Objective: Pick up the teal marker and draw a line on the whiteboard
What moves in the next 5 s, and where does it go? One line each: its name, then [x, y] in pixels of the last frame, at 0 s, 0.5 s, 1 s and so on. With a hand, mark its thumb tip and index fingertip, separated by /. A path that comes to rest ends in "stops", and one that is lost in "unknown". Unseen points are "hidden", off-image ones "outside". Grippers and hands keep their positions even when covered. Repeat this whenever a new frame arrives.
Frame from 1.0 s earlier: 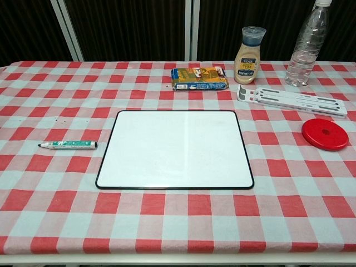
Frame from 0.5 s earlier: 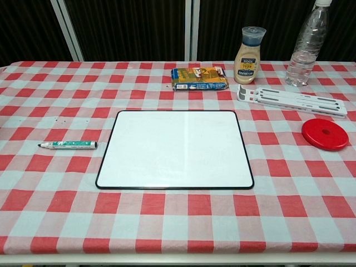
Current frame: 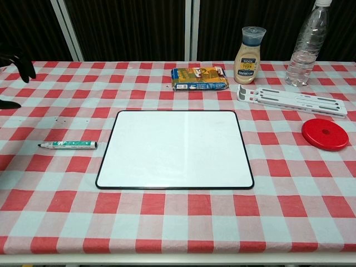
teal marker: [68, 145] [68, 145] [69, 143] [69, 144] [74, 141] [99, 129] [142, 123] [164, 137] [191, 127] [172, 127] [161, 136]
left robot hand: [19, 106]/[34, 77] [68, 145]/[80, 124] [80, 149]/[89, 133] [79, 146]/[85, 136] [84, 146]/[88, 137] [111, 129]/[112, 118] [151, 122]/[152, 112] [175, 139]/[176, 128] [202, 128]/[203, 117] [183, 127]/[183, 117] [172, 136]/[172, 125]

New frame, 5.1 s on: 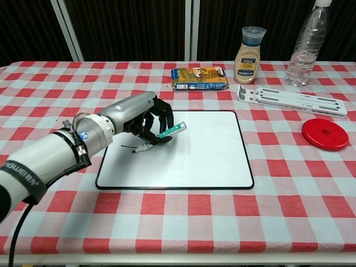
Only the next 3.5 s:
teal marker: [160, 139] [152, 105] [154, 112] [157, 118] [156, 129] [142, 126] [113, 109] [83, 120]
left robot hand: [171, 138]/[171, 127] [164, 102]/[162, 91] [164, 108]/[162, 98] [167, 114]/[164, 105] [166, 126]/[164, 117] [153, 125]/[152, 115] [123, 109]/[127, 95] [86, 119]/[103, 95]

